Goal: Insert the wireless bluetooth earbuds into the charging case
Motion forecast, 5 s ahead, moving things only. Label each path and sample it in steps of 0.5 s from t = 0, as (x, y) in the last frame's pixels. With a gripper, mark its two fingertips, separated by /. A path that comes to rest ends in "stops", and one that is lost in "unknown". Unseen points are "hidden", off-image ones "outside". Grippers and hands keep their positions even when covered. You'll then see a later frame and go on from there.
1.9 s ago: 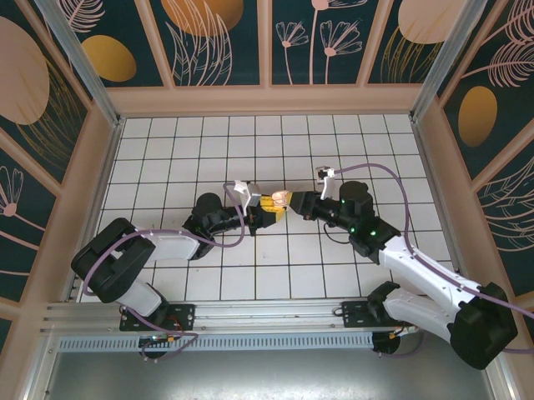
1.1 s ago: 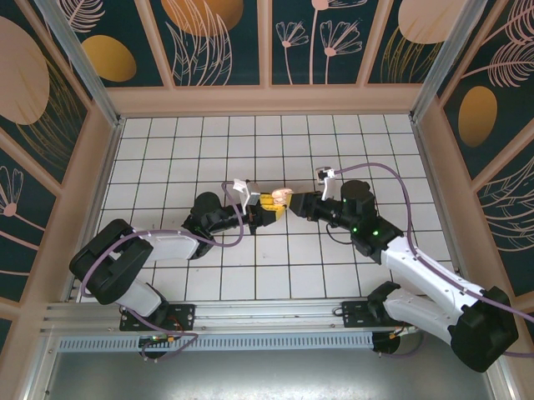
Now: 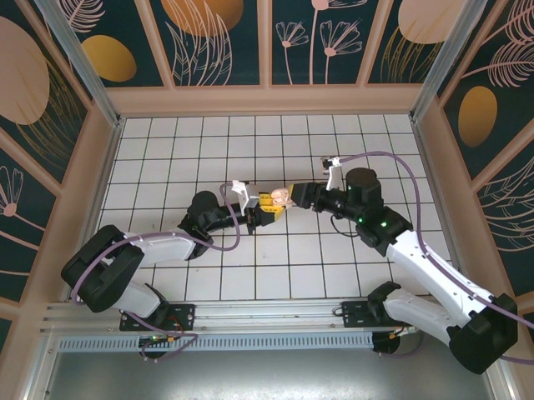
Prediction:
robot's right gripper: (290, 188)/(300, 187) (287, 192)/(297, 191) (289, 192)/(295, 191) (289, 192)/(292, 191) (288, 193)/(290, 192) (288, 193)/(290, 192) (288, 193)/(291, 193) (289, 194)/(292, 193) stops

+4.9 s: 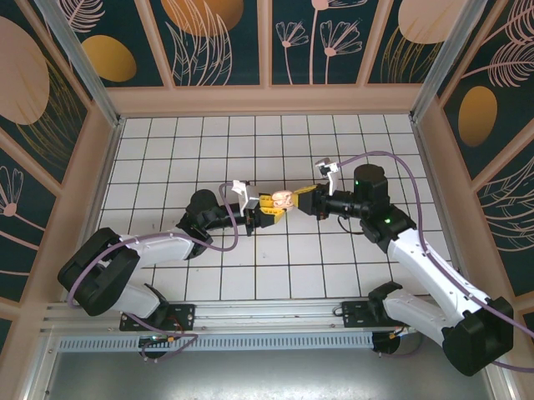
pink charging case: (282, 199) (282, 198) (282, 198) (282, 198) (282, 196) (281, 194) (281, 192) (280, 189) (271, 182) (249, 184) (248, 185)
robot's left gripper: (282, 205)/(283, 210) (282, 204)/(284, 209) (282, 204)/(284, 209) (282, 204)/(284, 210) (282, 202)/(283, 207) (280, 198)/(282, 203) (280, 198)/(282, 203) (280, 195)/(282, 200) (271, 188)/(273, 191) (250, 190)/(253, 192) (247, 192)/(250, 194)
robot's right gripper: (292, 197)/(294, 195) (292, 197)/(294, 194) (291, 197)/(294, 195) (290, 198)/(292, 195) (291, 195)/(293, 192) (292, 188)/(295, 186) (293, 186)/(295, 184) (293, 186)/(296, 184) (299, 193)/(306, 192) (290, 197)/(299, 198) (281, 206)/(291, 207)

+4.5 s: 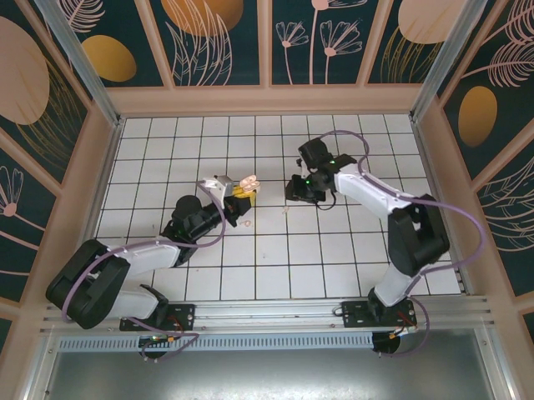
pink charging case: (249, 184) (248, 185) (247, 186) (246, 187) (246, 187) (246, 187) (247, 188) (252, 193) (262, 193) (266, 191) (266, 190)
robot's left gripper: (250, 190)/(253, 192) (247, 192)/(250, 194) (246, 192)/(250, 195) (246, 192)/(250, 195) (246, 192)/(250, 195) (246, 192)/(250, 195) (246, 193)/(250, 195) (251, 198)/(253, 202) (260, 197)/(262, 201) (266, 196)/(268, 200) (267, 195)/(268, 199)
robot's right gripper: (290, 197)/(299, 198) (281, 206)/(290, 207) (276, 204)/(285, 205) (279, 203)/(290, 203) (278, 207)/(288, 206) (280, 207)/(287, 206) (281, 209)/(288, 208) (285, 208)/(290, 208) (287, 187)/(292, 186) (276, 184)/(280, 182) (273, 185)/(277, 183)

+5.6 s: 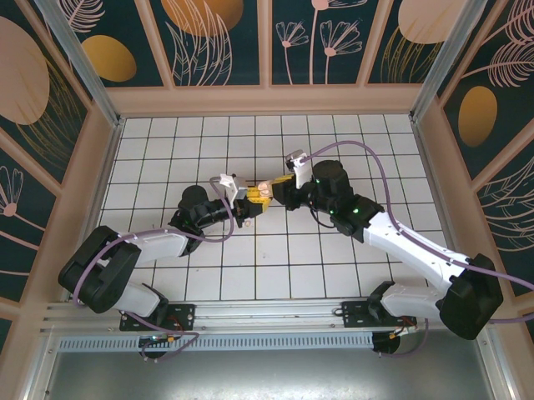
robot's right gripper: (272, 185)/(276, 183) (271, 184)/(276, 181) (271, 185)/(275, 182) (270, 189)/(275, 185) (270, 192)/(275, 188) (270, 194)/(276, 189) (269, 196)/(278, 187) (277, 184)/(286, 177) (271, 189)/(278, 185) (269, 192)/(276, 189) (267, 193)/(273, 191)

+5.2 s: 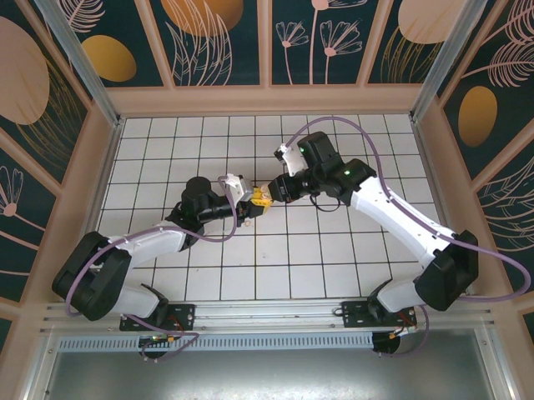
robot's left gripper: (269, 196)/(270, 201) (268, 194)/(270, 198) (268, 194)/(270, 198) (268, 194)/(270, 198) (268, 195)/(269, 199) (268, 194)/(269, 198) (267, 191)/(269, 195) (268, 190)/(269, 195) (268, 187)/(269, 191) (269, 185)/(271, 189) (266, 191)/(268, 195)
robot's right gripper: (269, 192)/(274, 190) (275, 189)/(280, 187) (270, 188)/(278, 186) (268, 189)/(277, 187) (269, 190)/(276, 188) (275, 186)/(279, 185) (277, 178)/(281, 176) (276, 176)/(280, 173) (275, 178)/(278, 174) (276, 175)/(280, 172) (291, 173)/(294, 170)

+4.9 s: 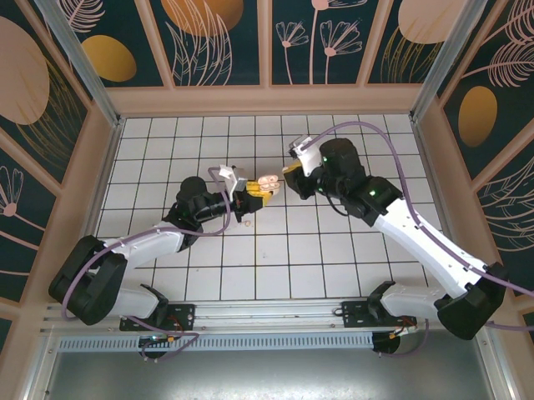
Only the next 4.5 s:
pink charging case: (268, 183) (264, 190) (262, 194) stops
pink earbud: (272, 186) (268, 192) (266, 196) stops
robot's left gripper: (267, 189)/(269, 193) (263, 196)/(265, 200) (260, 198)/(262, 202) stops
robot's right gripper: (286, 173)/(290, 170) (298, 191)/(301, 190) (301, 215)/(304, 214) (304, 228)/(308, 227) (307, 236)/(311, 236) (307, 238)/(315, 237) (305, 222)/(315, 224) (307, 233)/(317, 236) (304, 237)/(313, 240) (304, 236)/(311, 238)

